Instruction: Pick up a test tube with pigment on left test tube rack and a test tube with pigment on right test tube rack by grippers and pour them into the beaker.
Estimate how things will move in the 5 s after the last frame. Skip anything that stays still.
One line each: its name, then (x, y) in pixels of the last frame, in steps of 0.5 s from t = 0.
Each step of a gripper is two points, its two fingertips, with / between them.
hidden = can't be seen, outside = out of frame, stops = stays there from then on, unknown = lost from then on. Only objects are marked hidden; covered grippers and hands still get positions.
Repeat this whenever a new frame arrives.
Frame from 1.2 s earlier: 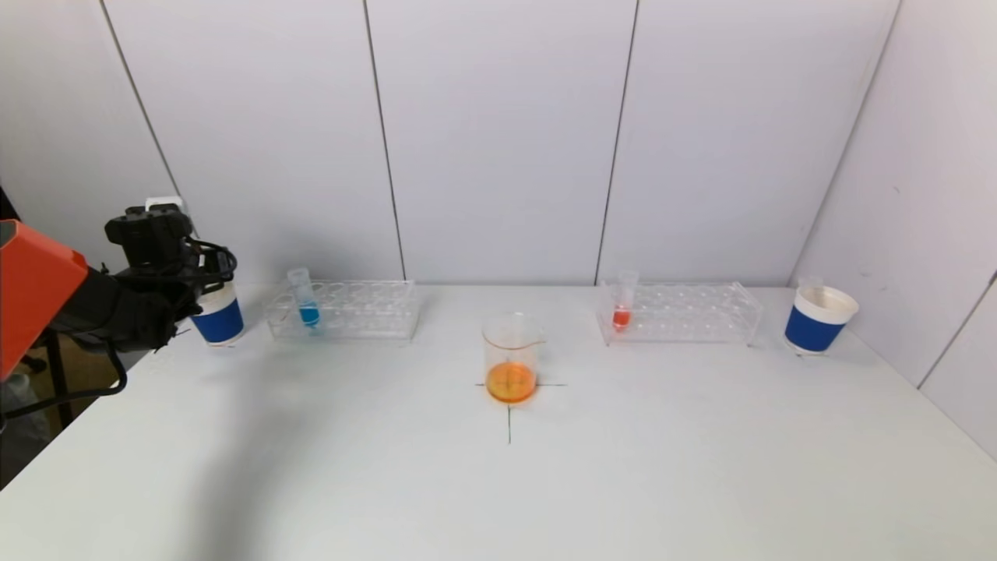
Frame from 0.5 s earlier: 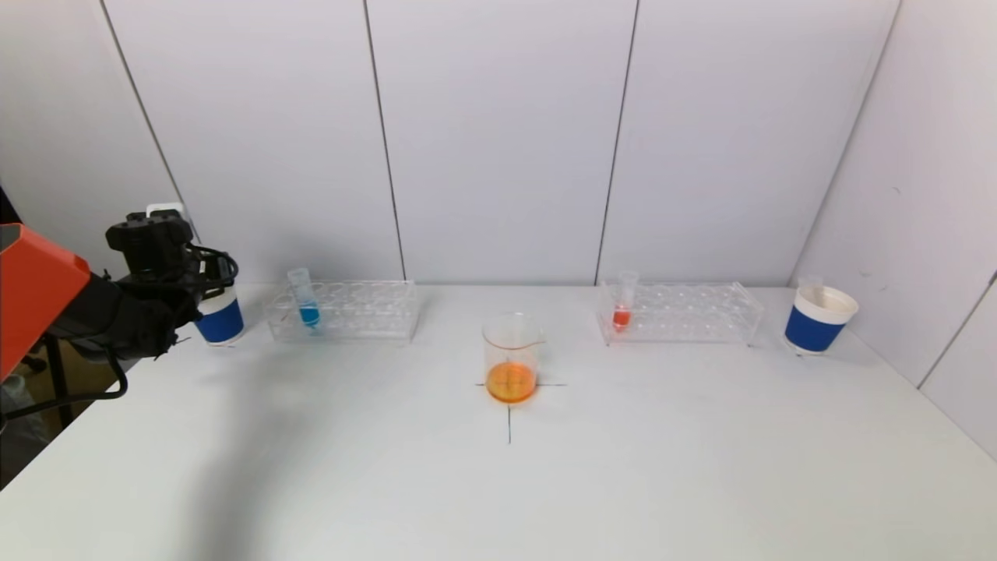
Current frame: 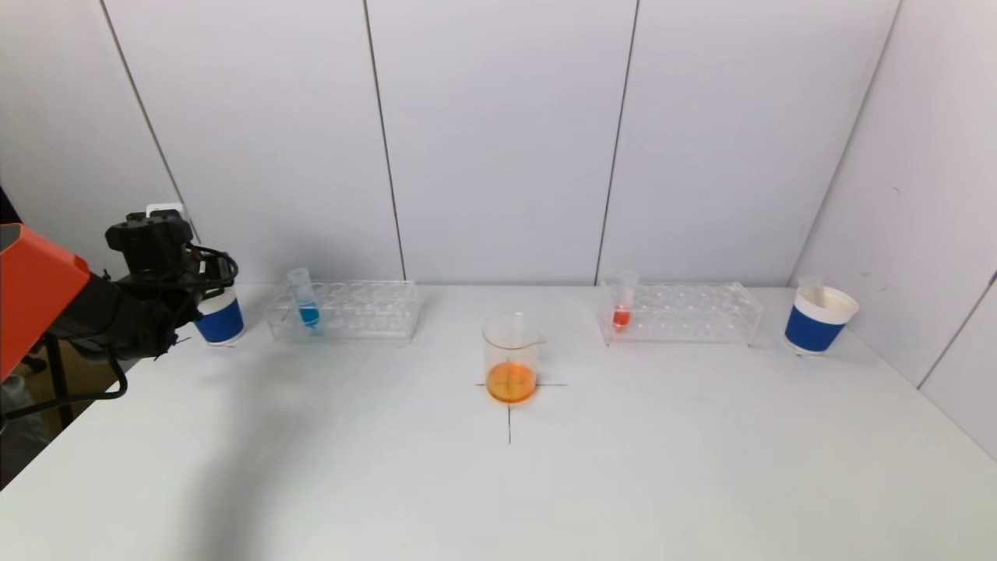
robot's left gripper: (186, 255)/(202, 253) (186, 255)/(202, 253) (186, 255)/(202, 253) (172, 256)/(215, 250) (158, 257)/(226, 246) (157, 255)/(226, 244) (164, 220)/(235, 212) (168, 187)/(248, 181) (87, 188)/(192, 179) outside/(40, 257) outside

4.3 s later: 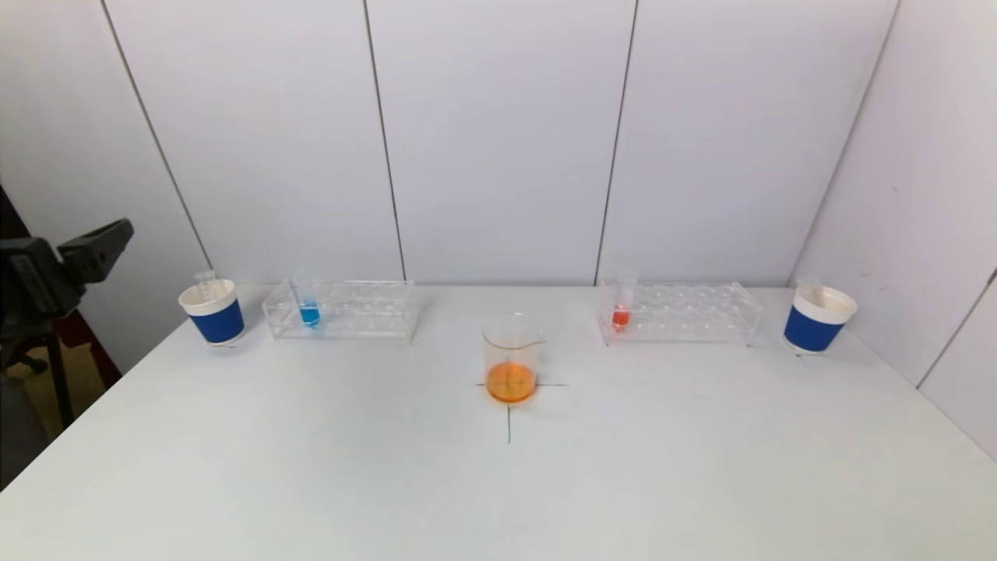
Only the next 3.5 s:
robot's left gripper: outside/(103, 217) outside outside outside outside stops

